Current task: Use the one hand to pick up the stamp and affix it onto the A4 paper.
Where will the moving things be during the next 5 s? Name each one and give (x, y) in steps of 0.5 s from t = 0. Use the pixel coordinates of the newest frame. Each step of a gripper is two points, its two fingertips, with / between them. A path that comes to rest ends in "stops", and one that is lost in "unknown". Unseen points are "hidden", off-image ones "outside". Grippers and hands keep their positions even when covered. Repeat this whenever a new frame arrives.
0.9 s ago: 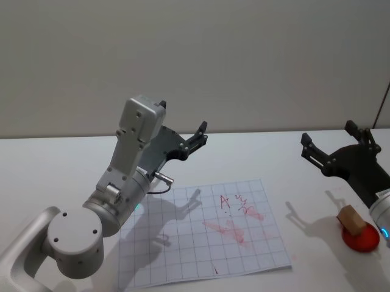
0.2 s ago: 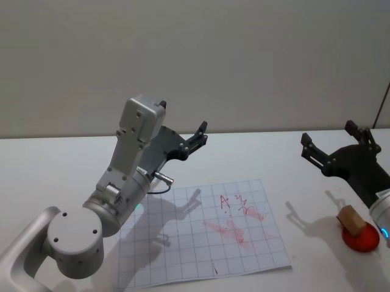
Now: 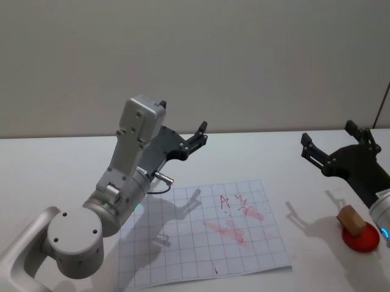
wooden stamp: (352, 220) (352, 220) (352, 220) (352, 220) (352, 220) (352, 220) (352, 220) (352, 218) (343, 205) (314, 191) (279, 205)
robot's right gripper: (304, 139)/(345, 127) (307, 141)/(348, 128) (336, 168)/(379, 157) (353, 206)/outside (347, 222)/(386, 207) (337, 226)/(374, 210) (339, 224)/(363, 213) (346, 221)/(355, 217) (340, 206)/(349, 202) (310, 189)/(318, 184) (270, 208)/(277, 202)

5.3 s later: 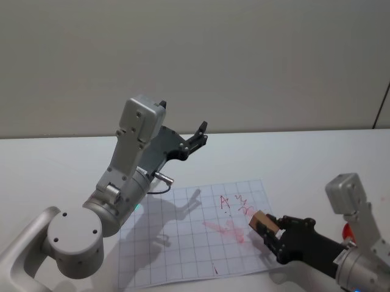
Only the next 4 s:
wooden stamp: (264, 224) (260, 213) (256, 202) (281, 172) (328, 166) (377, 193) (377, 216) (367, 225) (361, 226)
robot's right gripper: (259, 228)/(266, 222) (254, 243)/(260, 238) (246, 225)/(253, 219) (271, 165)/(279, 160) (334, 163)/(343, 159) (371, 196)/(380, 192) (373, 219)/(381, 216) (359, 227)/(367, 223) (343, 231)/(363, 220)

